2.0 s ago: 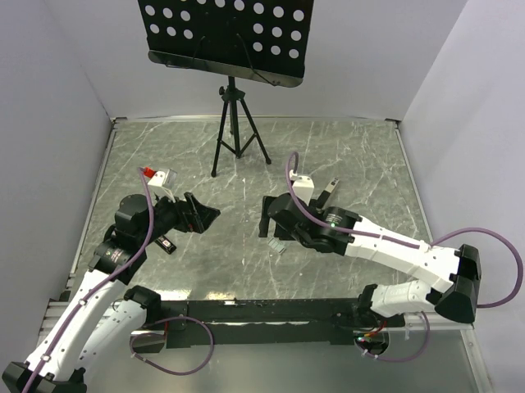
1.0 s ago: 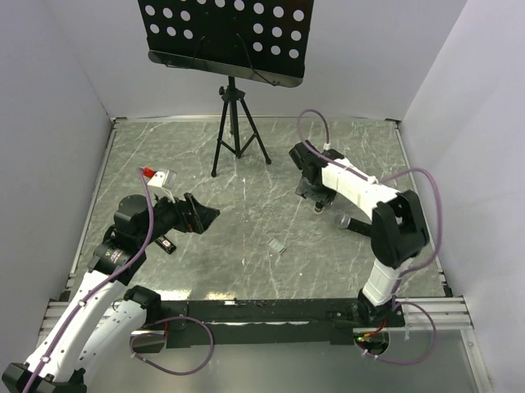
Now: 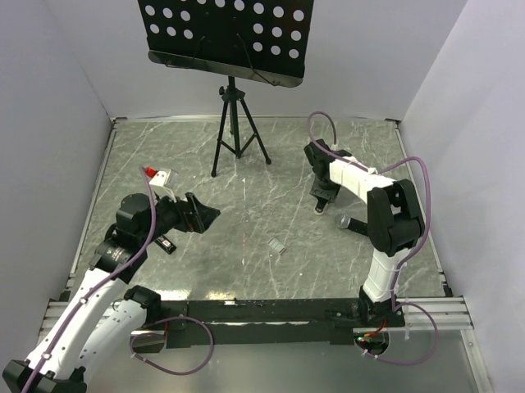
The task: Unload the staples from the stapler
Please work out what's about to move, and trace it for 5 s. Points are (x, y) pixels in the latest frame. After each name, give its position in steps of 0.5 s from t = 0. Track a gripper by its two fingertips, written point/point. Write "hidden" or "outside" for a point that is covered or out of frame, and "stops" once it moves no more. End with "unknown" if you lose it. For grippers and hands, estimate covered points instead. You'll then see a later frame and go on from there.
beige stapler: (326, 196) (320, 199) (297, 205) (264, 203) (258, 201) (256, 201) (252, 207) (249, 209) (249, 204) (246, 202) (244, 202)
robot's left gripper: (196, 205)/(218, 210) (194, 206)/(216, 209) (206, 210)/(221, 208) (231, 206)/(241, 200) (246, 211)/(254, 207) (250, 213)/(258, 209) (254, 217)/(254, 217) (249, 218)/(250, 218) (238, 222)/(239, 222) (226, 208)/(227, 209) (215, 209)/(215, 209)
robot's right gripper: (320, 198)/(330, 202) (316, 206)/(324, 208) (297, 208)/(305, 208) (266, 207)/(274, 208) (261, 203)/(269, 204) (257, 206)/(265, 206) (254, 219)/(266, 219) (253, 223)/(261, 223) (277, 193)/(284, 192) (278, 185)/(283, 181) (272, 194)/(275, 187)

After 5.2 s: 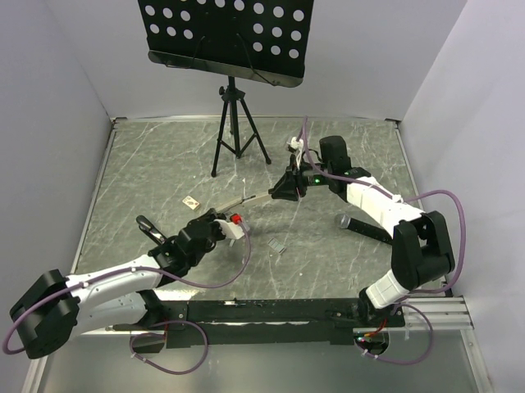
beige stapler: (243, 201) (247, 210) (254, 214) (260, 212) (260, 206) (260, 204) (260, 201) (262, 201) (292, 194) (321, 192) (325, 196)
robot's left gripper: (215, 211)/(215, 211) (220, 224)/(220, 225) (233, 238)/(233, 238) (245, 236)/(245, 236) (247, 235)/(247, 235) (254, 230)/(254, 231) (255, 229)/(256, 229) (253, 228)/(257, 230) (244, 216)/(262, 222) (183, 212)/(209, 201) (138, 224)/(157, 203)
robot's right gripper: (272, 193)/(274, 186) (270, 196)/(273, 189) (255, 187)/(262, 181) (252, 163)/(271, 158) (268, 146)/(291, 144) (261, 199)/(279, 199) (258, 203)/(271, 204) (256, 204)/(260, 205) (287, 202)/(292, 203) (325, 192)/(331, 193) (323, 197)/(329, 198)

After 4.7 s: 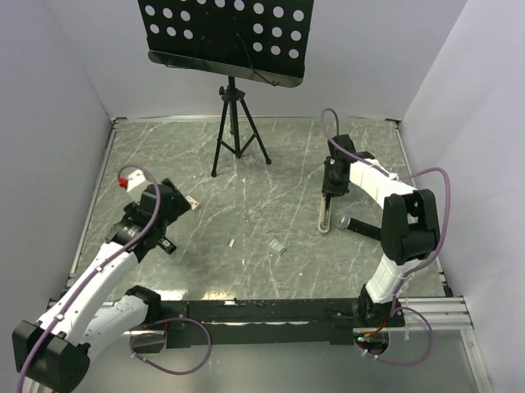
black stapler: (156, 234) (156, 234) (156, 234) (156, 234) (157, 234) (162, 233) (192, 219) (208, 224) (215, 224) stops
robot's left gripper: (158, 216)/(182, 199) (134, 231)/(152, 209) (134, 227)/(150, 206) (138, 230)/(152, 213) (141, 227)/(147, 219) (145, 224)/(151, 218) (178, 208)/(184, 206) (198, 215)/(203, 216) (204, 213)/(210, 214) stops
robot's right gripper: (325, 195)/(331, 196) (323, 197)/(328, 198) (322, 197)/(328, 198) (319, 197)/(332, 199) (311, 182)/(326, 184) (292, 190)/(308, 190) (252, 217)/(265, 207) (230, 226)/(240, 213) (221, 204)/(236, 200) (220, 207)/(234, 205) (216, 216)/(222, 215)

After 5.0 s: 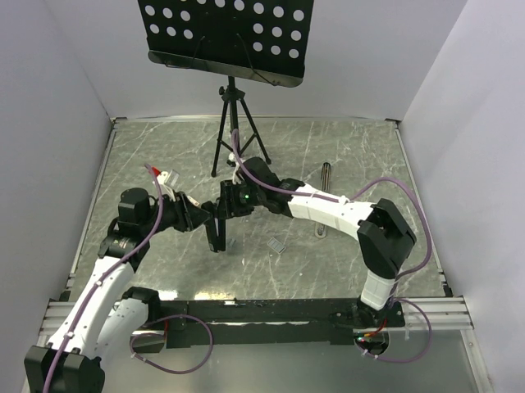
black stapler: (216, 225) (221, 221) (239, 215) (238, 218) (237, 219) (254, 203) (255, 194) (273, 167) (270, 178) (258, 212) (244, 222)
small staple strip: hidden hidden hidden hidden hidden hidden hidden hidden hidden (257, 208) (244, 211)
robot's left gripper: (206, 212)/(211, 213) (209, 207)/(213, 209) (206, 204)/(218, 205) (222, 200)/(235, 203) (230, 205)/(234, 206) (224, 211)/(228, 213) (223, 221)/(226, 223) (222, 231)/(228, 230) (217, 216)/(228, 217) (235, 212)/(243, 219) (243, 218)/(246, 226)
robot's right gripper: (215, 216)/(224, 215) (223, 211)/(223, 211) (242, 204)/(243, 204) (239, 209)/(239, 209) (237, 210)/(238, 210) (274, 184)/(275, 184) (284, 168)/(284, 168) (296, 140)/(296, 140) (290, 148)/(290, 149) (268, 179)/(268, 179) (243, 190)/(243, 190)

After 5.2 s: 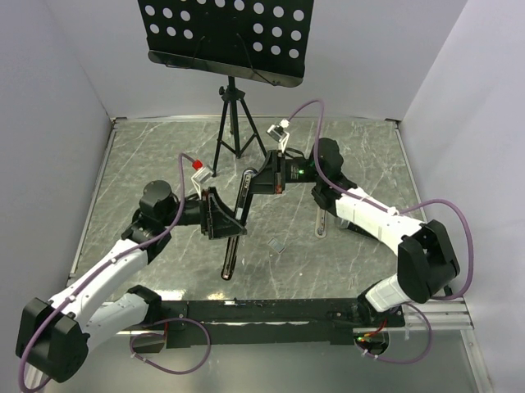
black stapler: (238, 223) (232, 222) (232, 224) (232, 225) (234, 226) (228, 224) (209, 224) (197, 227) (215, 227) (221, 232) (230, 225)
robot's left gripper: (245, 223)/(247, 231) (244, 235)/(243, 240) (244, 230)/(244, 234) (242, 229)/(243, 233) (244, 229)/(243, 230) (240, 226)/(241, 227) (209, 220)/(216, 218) (192, 227)/(201, 227) (209, 234)/(217, 236) (210, 236)/(219, 238) (240, 225)/(247, 223)
robot's right gripper: (240, 189)/(240, 189) (236, 185)/(236, 185) (237, 187)/(237, 187) (238, 188)/(238, 188) (239, 190)/(239, 190) (246, 185)/(247, 186) (259, 187)/(263, 191) (266, 185)/(271, 189) (283, 181)/(288, 187) (284, 182)/(289, 188) (267, 189)/(273, 196)

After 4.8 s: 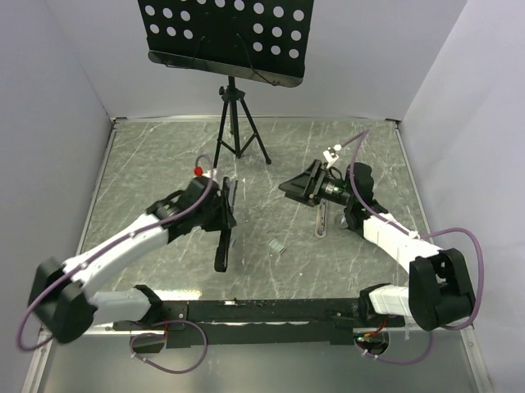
black stapler: (226, 224) (238, 226) (241, 228) (249, 225) (284, 212) (301, 202) stops
robot's left gripper: (227, 224)/(235, 223) (248, 227)/(254, 226) (250, 228)/(255, 228) (251, 228)/(259, 230) (250, 223)/(263, 230) (225, 210)/(246, 222) (216, 206)/(239, 219) (212, 204)/(237, 216) (196, 197)/(223, 203) (177, 210)/(201, 202) (171, 215)/(194, 205)
robot's right gripper: (279, 186)/(285, 193) (252, 186)/(263, 192) (244, 199)/(252, 202) (247, 196)/(255, 198) (284, 186)/(292, 188) (303, 183)/(312, 185) (306, 177)/(309, 177) (306, 175)/(312, 176) (301, 184)/(315, 185) (273, 225)/(289, 219) (263, 241)/(282, 230)

